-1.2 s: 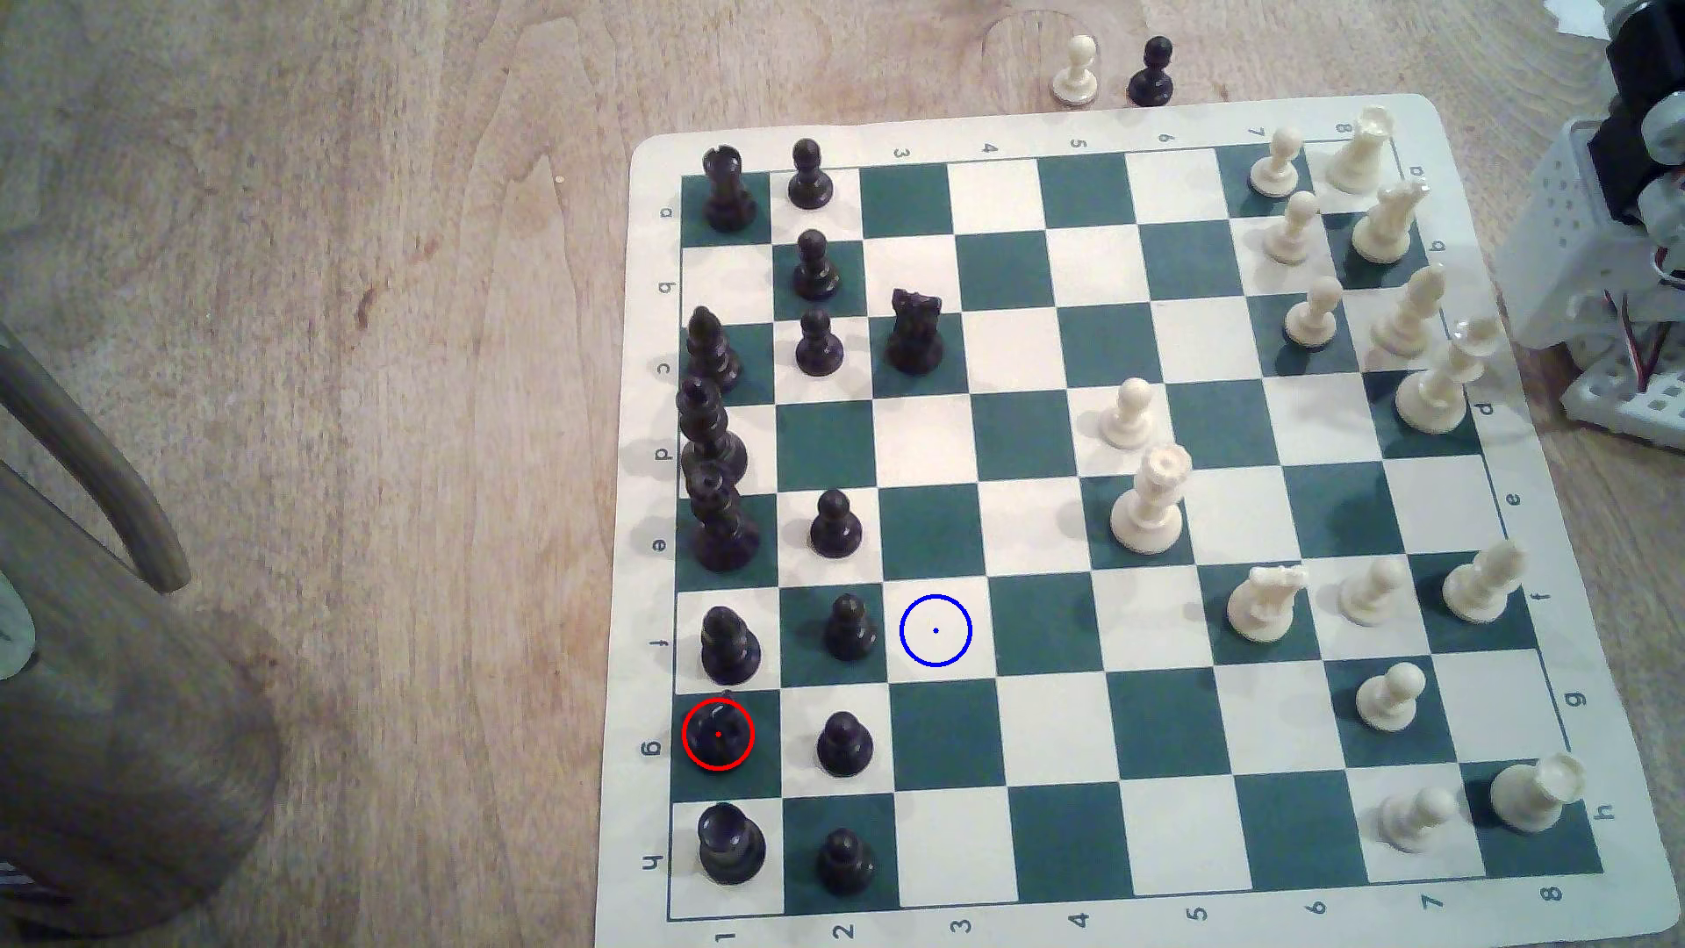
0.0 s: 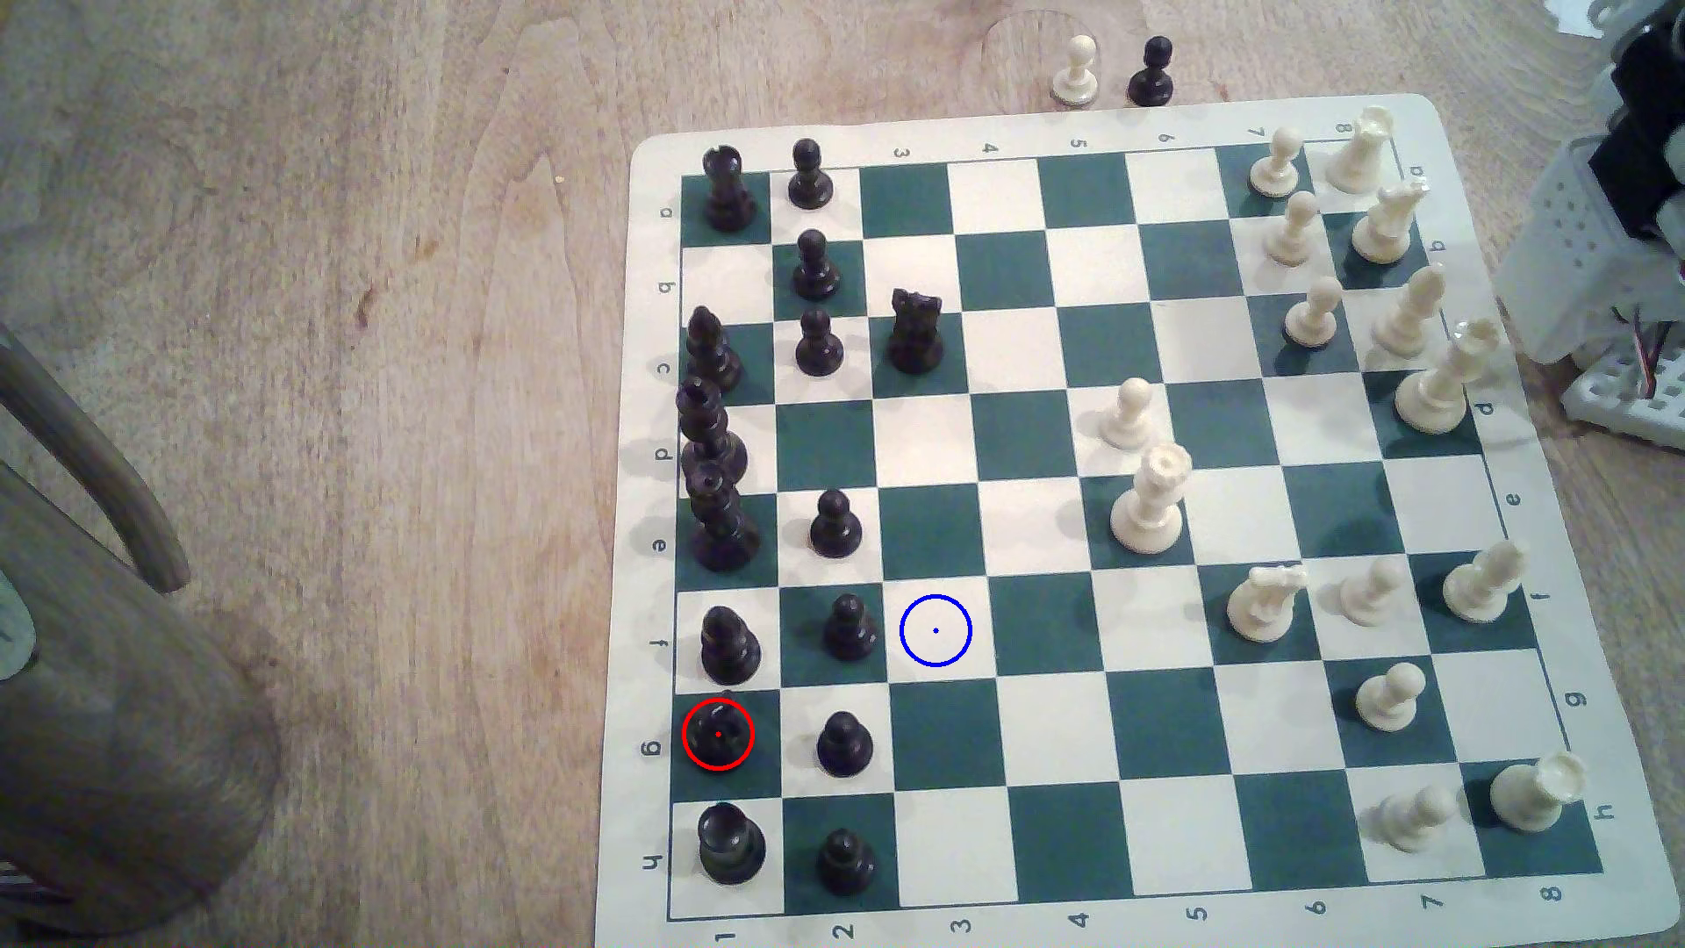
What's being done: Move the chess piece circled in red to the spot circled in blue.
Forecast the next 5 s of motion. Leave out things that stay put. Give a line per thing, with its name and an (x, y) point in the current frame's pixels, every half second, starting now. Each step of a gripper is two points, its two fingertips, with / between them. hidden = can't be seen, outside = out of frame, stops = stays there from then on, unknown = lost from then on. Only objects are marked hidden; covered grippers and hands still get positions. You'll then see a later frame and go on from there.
gripper: outside (1192, 221)/(1192, 221) (996, 485)/(1002, 493) (813, 601)/(816, 610) (753, 655)/(767, 702) (729, 696)/(736, 720) (703, 737)/(715, 778) (703, 735)/(714, 775) (670, 693)/(678, 732) (687, 696)/(694, 732) (688, 696)/(695, 730)

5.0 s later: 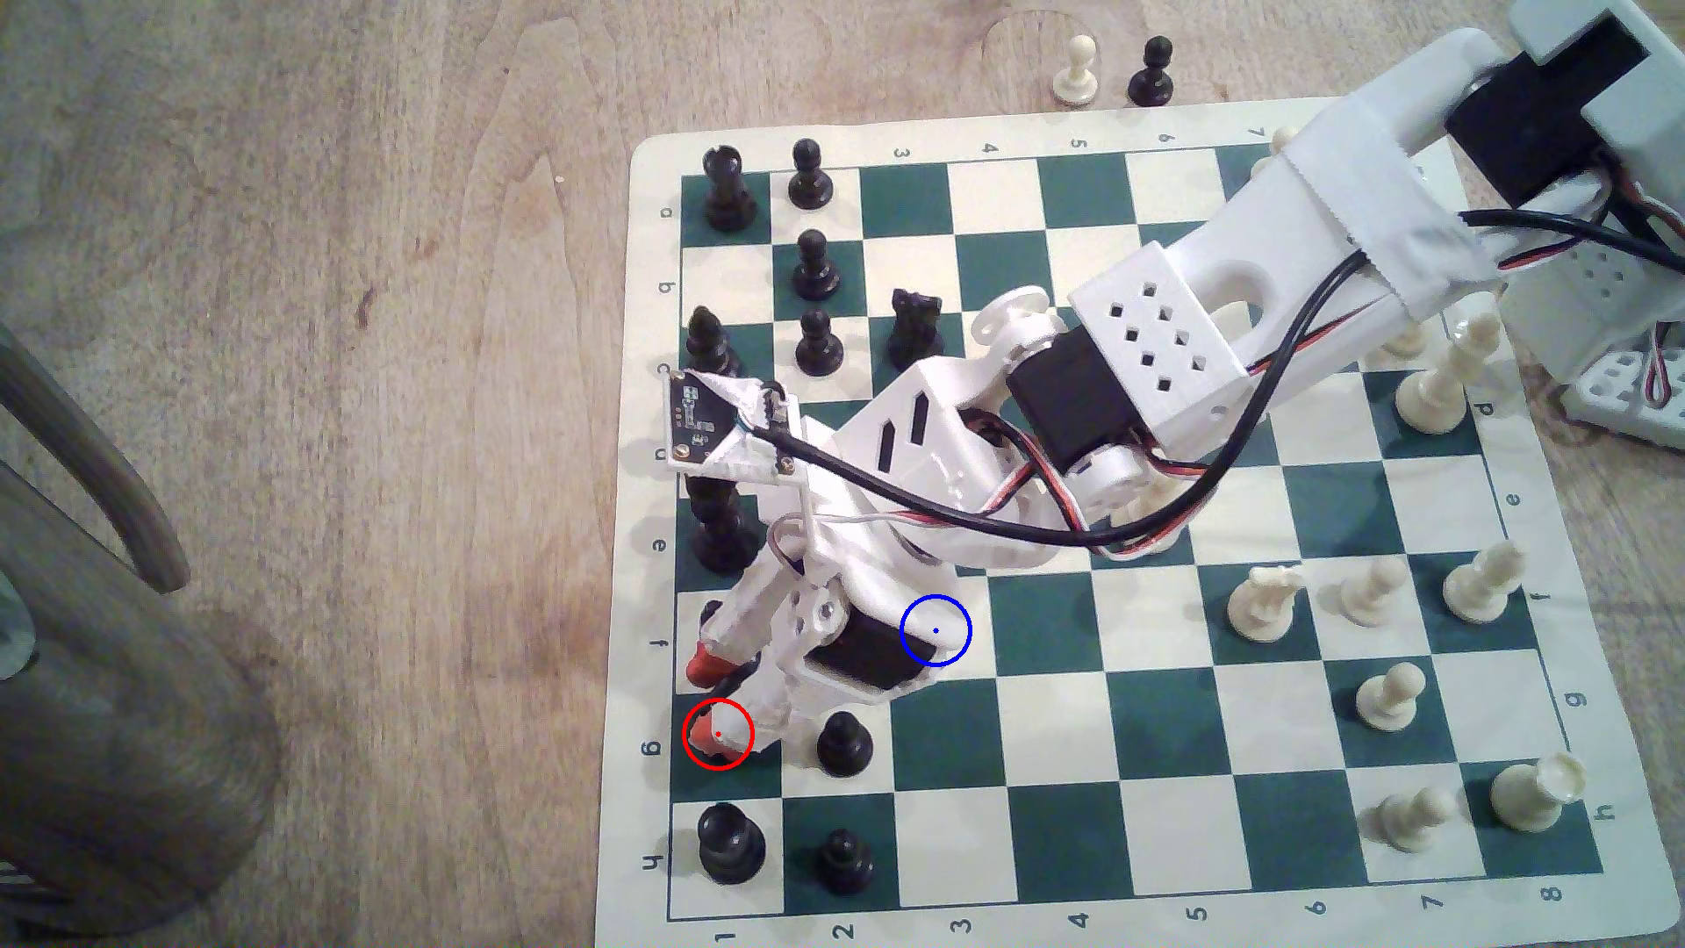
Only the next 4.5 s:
black chess knight: (716, 729) (713, 724) (687, 716) (764, 616) (904, 571) (939, 607) stops
gripper: (688, 696)/(695, 730) (690, 695)/(692, 704) (670, 692)/(672, 702) (684, 551)/(685, 560) (904, 548)/(907, 557) (901, 583)/(905, 592) (910, 594)/(913, 602) (902, 594)/(906, 602) (904, 592)/(922, 648) (960, 415)/(972, 453)

